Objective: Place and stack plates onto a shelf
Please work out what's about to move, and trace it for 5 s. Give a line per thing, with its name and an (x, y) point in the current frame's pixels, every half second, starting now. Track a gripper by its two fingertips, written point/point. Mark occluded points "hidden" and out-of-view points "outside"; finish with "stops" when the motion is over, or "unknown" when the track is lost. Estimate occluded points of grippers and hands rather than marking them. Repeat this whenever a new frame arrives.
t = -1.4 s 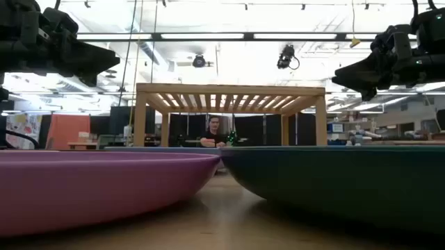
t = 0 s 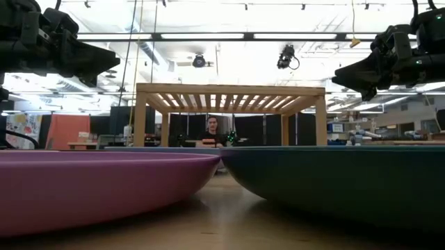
black plate: hidden hidden hidden hidden hidden hidden hidden hidden (290, 145) (292, 109) (295, 54)
wooden slatted shelf: (231, 115) (231, 115) (231, 115) (231, 115) (231, 115) (231, 115) (231, 115) (236, 114) (242, 114) stops
robot's right gripper: (334, 74)/(332, 80) (335, 60)/(332, 69) outside outside (319, 10)/(309, 23) (308, 104)/(300, 105) (312, 152)/(304, 149) (315, 167)/(311, 165) (313, 143)/(312, 143) (316, 89)/(316, 89) (341, 9)/(340, 9)

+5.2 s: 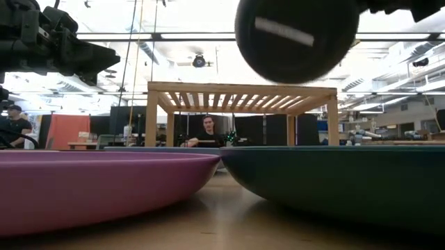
black plate: (297, 28) (289, 37) (281, 50) (273, 76) (276, 81) (276, 82) stops
robot's left gripper: (119, 59)/(115, 54) (119, 59)/(115, 54) (120, 60)/(116, 55) (121, 60)/(117, 55) (121, 60)/(117, 55) (121, 60)/(117, 55) (121, 60)/(117, 55) (121, 60)/(117, 55) (121, 60)/(117, 55) (114, 22)/(109, 14) outside
robot's right gripper: outside (305, 7)/(305, 7) (289, 44)/(289, 44) (280, 72)/(280, 72) (286, 79)/(286, 79) (287, 80)/(286, 79) (287, 80)/(285, 79) (288, 82)/(286, 81) (288, 72)/(286, 71) (298, 19)/(296, 22) outside

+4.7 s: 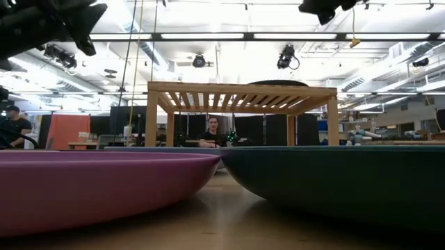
blue plate: (174, 158) (174, 158) (174, 158) (174, 158) (174, 158) (174, 158) (172, 149) (176, 134) (189, 118) (220, 61) (231, 17)
robot's left gripper: (107, 3)/outside outside (142, 39)/(131, 28) (120, 122)/(106, 118) (119, 140)/(105, 141) (111, 150)/(96, 151) (111, 164)/(96, 167) (115, 167)/(111, 168) (140, 135)/(139, 135) (185, 21)/(185, 21) outside
robot's right gripper: (305, 2)/(300, 8) outside outside outside stops

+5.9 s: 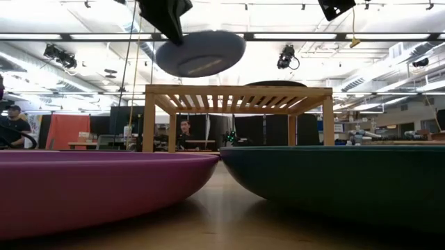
blue plate: (201, 54) (194, 71) (195, 75) (195, 80) (196, 84) stops
robot's left gripper: (183, 47)/(183, 47) (183, 68)/(183, 68) (186, 83)/(186, 83) (187, 83)/(187, 83) (188, 83)/(186, 83) (190, 82)/(188, 83) (199, 77)/(197, 78) (201, 62)/(199, 62) (206, 45)/(204, 44) (207, 41)/(204, 40) (207, 41)/(204, 41)
robot's right gripper: outside/(322, 1) outside/(322, 1) outside/(322, 1) outside/(322, 1) outside/(322, 1) outside/(322, 1) outside outside outside/(388, 10) outside/(433, 90) outside

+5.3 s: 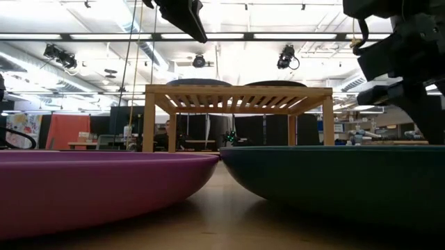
pink plate: hidden hidden hidden hidden (432, 137) (422, 132) (411, 123) (400, 102) (388, 80) (354, 57) (303, 44)
purple plate: (94, 190) (94, 190) (90, 190) (86, 189) stops
dark green plate: (345, 184) (345, 184) (341, 184) (337, 185) stops
robot's right gripper: outside outside/(440, 147) outside outside (436, 132)/(436, 132) (404, 121)/(404, 121) (393, 118)/(393, 118) (384, 90)/(384, 90) (350, 68)/(350, 68) (309, 39)/(309, 39) (290, 31)/(290, 31)

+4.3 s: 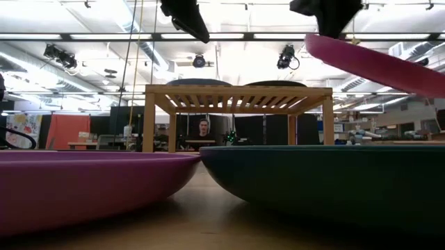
pink plate: (381, 67) (314, 41) (285, 49) (278, 54) (279, 68) (280, 72) (279, 72) (278, 76) (277, 81) stops
robot's left gripper: (209, 41)/(209, 38) (209, 41)/(209, 38) (209, 41)/(209, 38) (209, 41)/(209, 38) (209, 41)/(209, 38) (209, 41)/(209, 38) (209, 41)/(209, 38) (209, 41)/(209, 38) (209, 41)/(209, 38) (201, 46)/(201, 42) (164, 43)/(162, 35)
robot's right gripper: (326, 49)/(326, 49) (293, 29)/(293, 29) (282, 37)/(282, 37) (285, 46)/(285, 46) (286, 60)/(286, 60) (286, 67)/(286, 67) (284, 66)/(284, 66) (284, 66)/(284, 66) (284, 66)/(284, 66) (285, 66)/(286, 67) (288, 66)/(289, 68)

